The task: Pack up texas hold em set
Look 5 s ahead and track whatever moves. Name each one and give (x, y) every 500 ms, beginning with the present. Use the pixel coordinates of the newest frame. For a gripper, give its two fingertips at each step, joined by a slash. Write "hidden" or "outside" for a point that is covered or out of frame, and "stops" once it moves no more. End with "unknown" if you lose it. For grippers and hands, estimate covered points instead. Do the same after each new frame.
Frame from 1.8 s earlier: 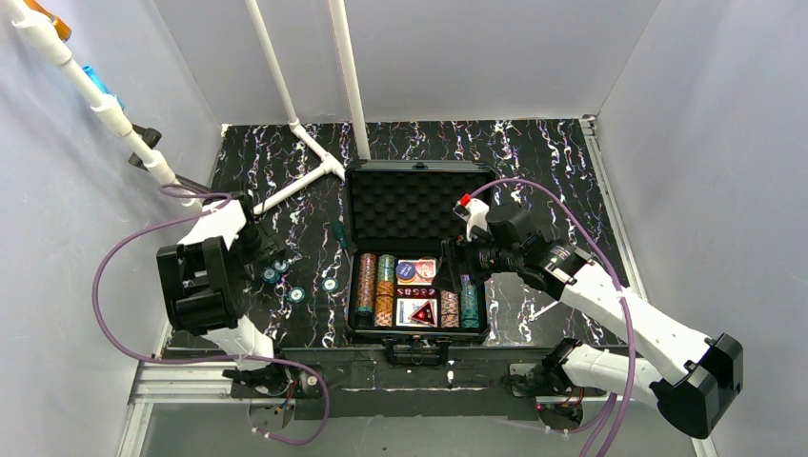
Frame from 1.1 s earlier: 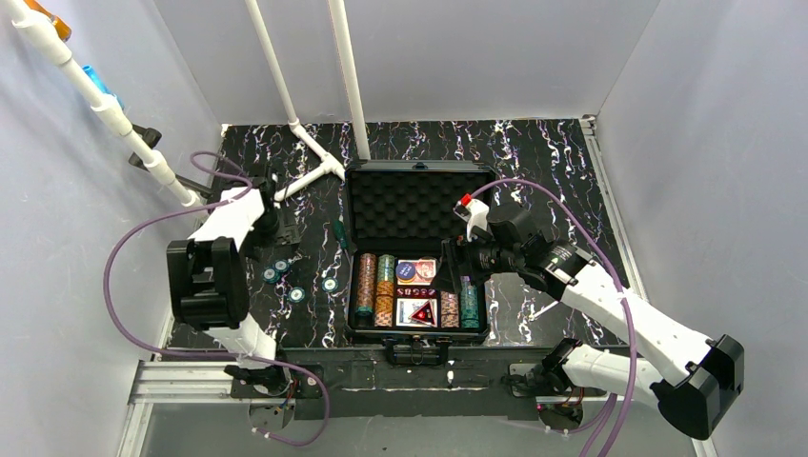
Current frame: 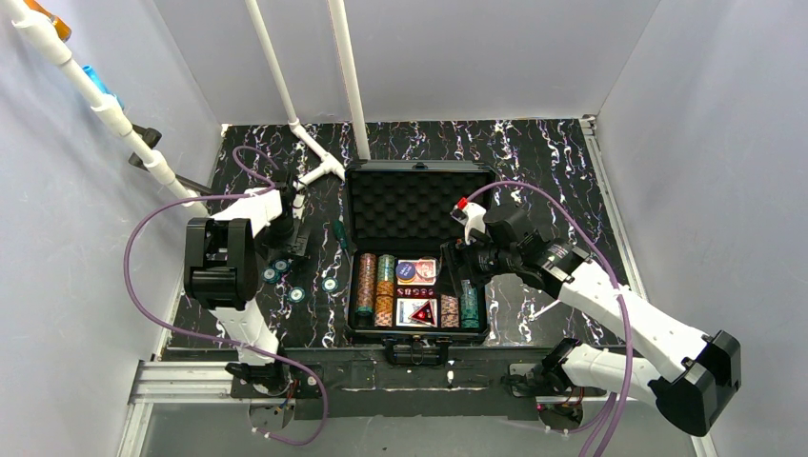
left gripper: (300, 256)/(273, 263) (298, 260)/(271, 263) (293, 259)/(270, 264) (285, 256)/(266, 263) (277, 261)/(257, 267) (278, 265)/(257, 271) (291, 260)/(259, 269) (307, 264)/(273, 285) (316, 274)/(287, 302) (312, 274)/(287, 300) (309, 278)/(288, 298)

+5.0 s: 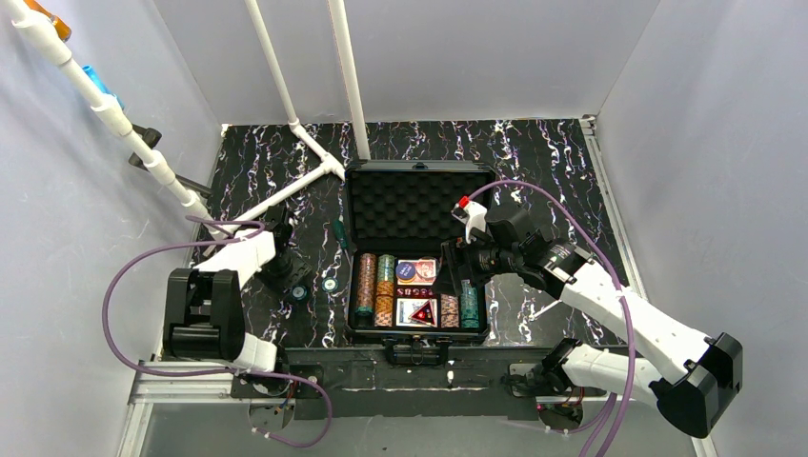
green poker chip: (299, 293) (298, 293) (287, 282) (269, 277) stops
green poker chip: (330, 285) (330, 285) (330, 285) (330, 285) (330, 285) (330, 285) (330, 285) (330, 285) (330, 285) (320, 282) (296, 278)
left gripper: (309, 278)/(288, 298) (307, 280)/(288, 297) (299, 267)/(276, 286) (281, 265)/(260, 281) (278, 258)/(256, 275) (288, 252)/(262, 276) (320, 257)/(291, 281) (343, 266)/(316, 285) (342, 269)/(317, 285) (331, 268)/(308, 284) (305, 263)/(284, 279)

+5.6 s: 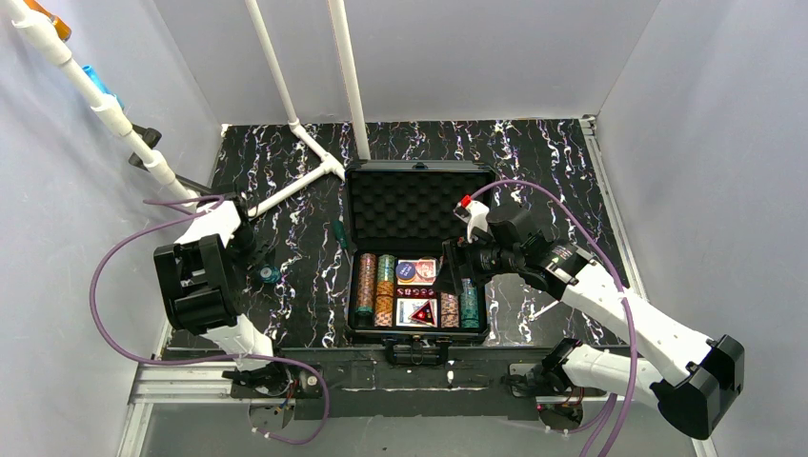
green poker chip: (270, 275) (270, 275) (270, 275) (270, 275) (270, 275) (271, 275) (280, 275) (288, 279) stops
green poker chip: (270, 274) (270, 274) (270, 274) (270, 274) (270, 274) (271, 274) (280, 274) (288, 278) (286, 277) (285, 275) (317, 263)
green poker chip: (266, 273) (266, 272) (268, 272) (269, 273) (269, 273) (270, 273) (279, 273) (286, 278) (286, 276) (284, 274) (317, 261)
left gripper: (274, 258)/(255, 274) (276, 257)/(255, 274) (278, 248)/(254, 272) (278, 254)/(255, 277) (278, 258)/(257, 279) (279, 259)/(260, 279) (288, 261)/(268, 280) (297, 264)/(276, 285) (295, 263)/(275, 282) (295, 261)/(274, 279) (326, 251)/(307, 265)
right gripper: (434, 287)/(454, 292) (434, 287)/(454, 292) (434, 287)/(454, 292) (434, 287)/(454, 292) (433, 287)/(453, 292) (432, 287)/(452, 292) (430, 287)/(450, 292) (426, 286)/(446, 291) (423, 284)/(444, 289) (423, 284)/(443, 289) (415, 276)/(437, 282)

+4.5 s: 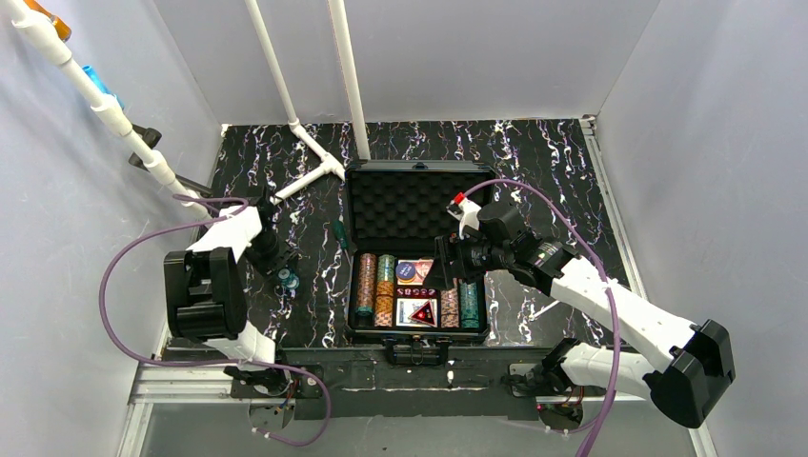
green poker chip: (285, 275) (317, 263) (355, 275) hidden hidden hidden hidden (383, 290) hidden hidden hidden
green poker chip: (284, 274) (317, 261) (355, 274) hidden hidden hidden hidden (383, 289) hidden hidden hidden
left gripper: (295, 261)/(274, 279) (326, 251)/(307, 265) (365, 268)/(348, 274) (397, 276)/(378, 285) (412, 283)/(391, 294) (407, 287)/(388, 298) (408, 290)/(387, 301) (365, 273)/(346, 286) (329, 265)/(301, 286) (307, 260)/(269, 294) (307, 263)/(268, 306)
right gripper: (423, 284)/(443, 289) (415, 276)/(437, 282) (410, 273)/(432, 282) (406, 275)/(421, 286) (398, 283)/(409, 292) (393, 287)/(403, 296) (393, 288)/(400, 297) (384, 284)/(391, 294) (371, 298)/(381, 307) (361, 312)/(374, 320) (352, 317)/(369, 324)

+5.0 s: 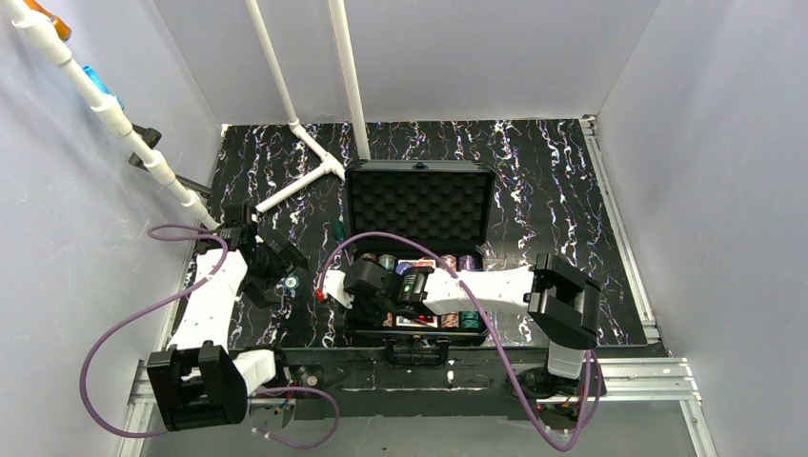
left gripper: (307, 263)/(268, 306) (307, 260)/(270, 302) (297, 258)/(269, 285) (288, 257)/(268, 268) (293, 267)/(274, 270) (305, 283)/(281, 279) (307, 288)/(283, 281) (306, 287)/(281, 280) (306, 279)/(276, 279) (303, 254)/(266, 290) (304, 259)/(273, 297)
right gripper: (352, 317)/(369, 324) (352, 317)/(370, 326) (373, 315)/(396, 326) (395, 312)/(421, 326) (409, 316)/(440, 330) (421, 319)/(454, 334) stops

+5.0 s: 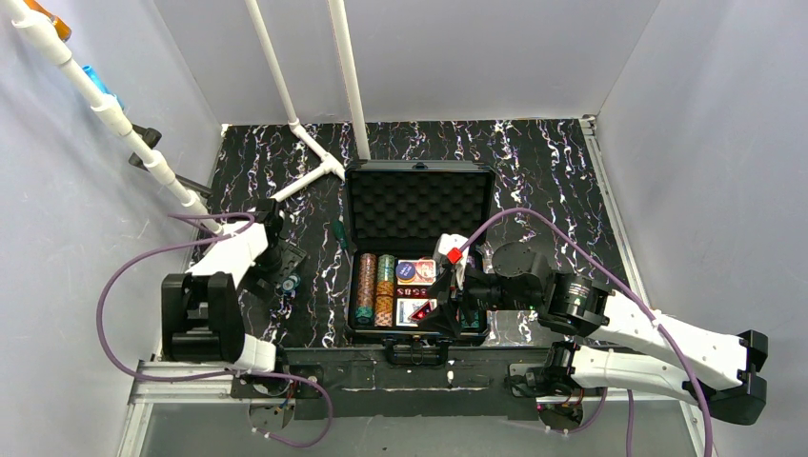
green poker chip: (288, 285) (289, 283) (290, 282) (290, 282) (291, 282) (292, 281) (299, 276) (323, 263) (336, 261) hidden hidden
green poker chip: (293, 280) (293, 280) (293, 280) (293, 280) (293, 281) (293, 282) (300, 276) (323, 265) (336, 263) hidden hidden
left gripper: (304, 259)/(273, 297) (303, 261)/(277, 290) (301, 263)/(280, 286) (302, 265)/(282, 288) (302, 266)/(284, 288) (301, 267)/(285, 288) (309, 263)/(292, 283) (327, 252)/(315, 273) (340, 250)/(328, 273) (336, 249)/(317, 276) (333, 248)/(306, 280)
right gripper: (418, 323)/(452, 337) (418, 323)/(452, 337) (418, 323)/(452, 337) (418, 323)/(452, 337) (418, 323)/(452, 337) (416, 319)/(450, 333) (413, 301)/(445, 314) (396, 279)/(422, 291) (359, 270)/(380, 284) (358, 275)/(377, 286) (357, 280)/(373, 288)

